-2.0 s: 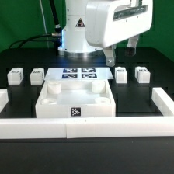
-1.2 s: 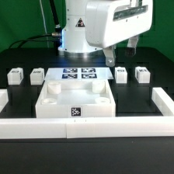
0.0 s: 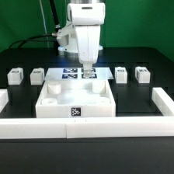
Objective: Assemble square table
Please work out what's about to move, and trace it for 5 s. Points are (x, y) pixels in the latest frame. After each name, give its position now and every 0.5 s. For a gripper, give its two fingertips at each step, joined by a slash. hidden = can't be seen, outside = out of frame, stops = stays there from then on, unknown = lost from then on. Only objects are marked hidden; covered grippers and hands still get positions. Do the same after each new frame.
white square tabletop: (76, 99) (76, 99) (76, 99) (76, 100) (80, 101) (100, 102) (119, 105) stops
gripper: (87, 75)/(86, 66) (75, 88)/(75, 78) (73, 88)/(73, 82) (73, 85)/(73, 84) (73, 85)/(73, 85) (99, 89)/(99, 88) (109, 92)/(109, 91) (109, 93)/(108, 89) (111, 97)/(108, 87) (111, 96)/(109, 87) (128, 76)/(134, 69)

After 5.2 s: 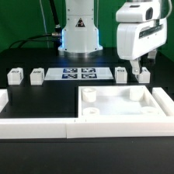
white table leg with tags: (142, 75) (142, 75) (142, 75) (142, 75) (142, 75) (142, 75) (143, 75) (143, 75) (141, 68) (136, 55) (138, 49)
gripper: (138, 73)/(148, 66) (137, 72)/(155, 66) (141, 70)/(164, 67) (137, 67)/(159, 65) (133, 66)/(155, 65) (134, 75)/(155, 74) (135, 75)/(152, 75) (139, 75)/(148, 75) (139, 75)/(148, 75) (128, 48)/(139, 47) (130, 48)/(141, 47)

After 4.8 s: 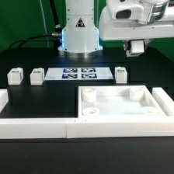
white square tabletop: (119, 105) (119, 105) (119, 105) (119, 105) (119, 105) (119, 105) (119, 105) (119, 105) (121, 105) (125, 105) (127, 105)
white table leg with tags: (135, 49) (141, 48) (147, 47) (148, 60) (143, 62) (142, 71) (148, 81) (153, 87) (154, 90) (158, 93) (160, 94)
gripper: (130, 49)/(140, 48) (138, 40)/(150, 38) (140, 44)/(153, 43) (140, 55)/(154, 54) (136, 56)/(150, 55) (135, 64)/(149, 63) (141, 75)/(155, 74) (145, 80)/(159, 79) (147, 86)/(160, 85) (152, 89)/(168, 87) (145, 89)/outside

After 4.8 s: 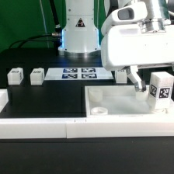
gripper: (146, 89)/outside (145, 89)/outside (146, 82)/outside (143, 85)/(172, 78) (149, 86)/(169, 82) (151, 85)/(167, 83) (152, 84)/(167, 86) (155, 83)/(164, 88) (158, 81)/(171, 87) (143, 84)/outside (140, 89)/(169, 89)

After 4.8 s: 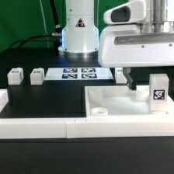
gripper: (137, 89)/(172, 88) (147, 89)/(163, 89) (152, 88)/(164, 91) (161, 87)/(164, 92) (153, 87)/(172, 94) (147, 88)/outside (143, 90)/(172, 92) (150, 90)/(164, 92) (153, 90)/(160, 94) (155, 89)/(158, 94) (153, 90)/outside

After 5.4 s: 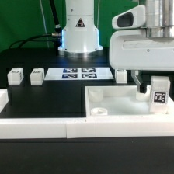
gripper: (146, 92)/outside (147, 93)/outside (150, 93)/(166, 94) (150, 91)/(160, 95) (155, 91)/(157, 96) (160, 91)/(157, 96) (160, 90)/(157, 96) (155, 89)/(168, 99) (139, 92)/(172, 95) (147, 93)/(161, 95) (149, 92)/(157, 96)

